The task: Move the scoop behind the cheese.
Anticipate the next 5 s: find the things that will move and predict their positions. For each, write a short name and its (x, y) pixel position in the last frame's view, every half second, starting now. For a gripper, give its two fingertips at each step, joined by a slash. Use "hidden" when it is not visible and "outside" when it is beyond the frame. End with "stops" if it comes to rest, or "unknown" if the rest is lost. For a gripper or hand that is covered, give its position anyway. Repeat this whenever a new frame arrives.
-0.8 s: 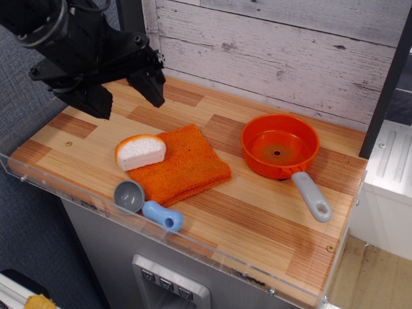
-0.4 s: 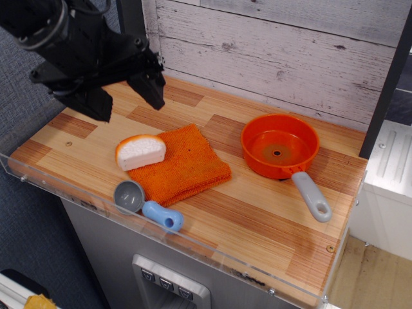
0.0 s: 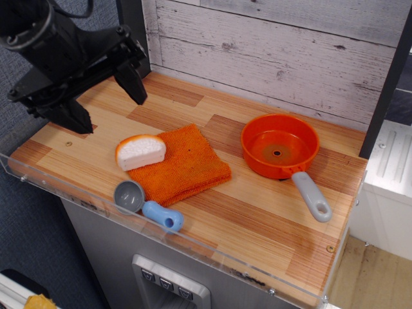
grey scoop with blue handle: (147, 207) (147, 207) (147, 207) (147, 207) (147, 207) (147, 207) (148, 206) (144, 202) (132, 190) (111, 149) (96, 95)
black robot gripper: (88, 133)/(142, 103) (72, 164)/(122, 132) (63, 190)/(109, 158) (85, 207)/(130, 175) (99, 211)/(145, 179) (109, 208)/(153, 177) (118, 204)/(154, 179) (128, 202)/(147, 187) (122, 186)/(141, 175) (104, 140)/(125, 132) (89, 85)/(113, 79)

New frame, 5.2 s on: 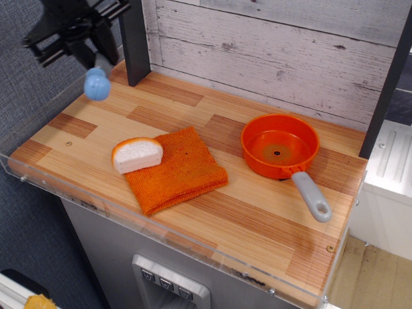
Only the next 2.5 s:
grey scoop with blue handle: (99, 77) (140, 85) (165, 112) (162, 118) (161, 123) (164, 124)
black robot gripper: (91, 69)/(115, 64) (132, 81)/(152, 76) (160, 109)/(176, 106) (155, 116)/(181, 106) (152, 121)/(188, 104) (147, 87)/(188, 66)

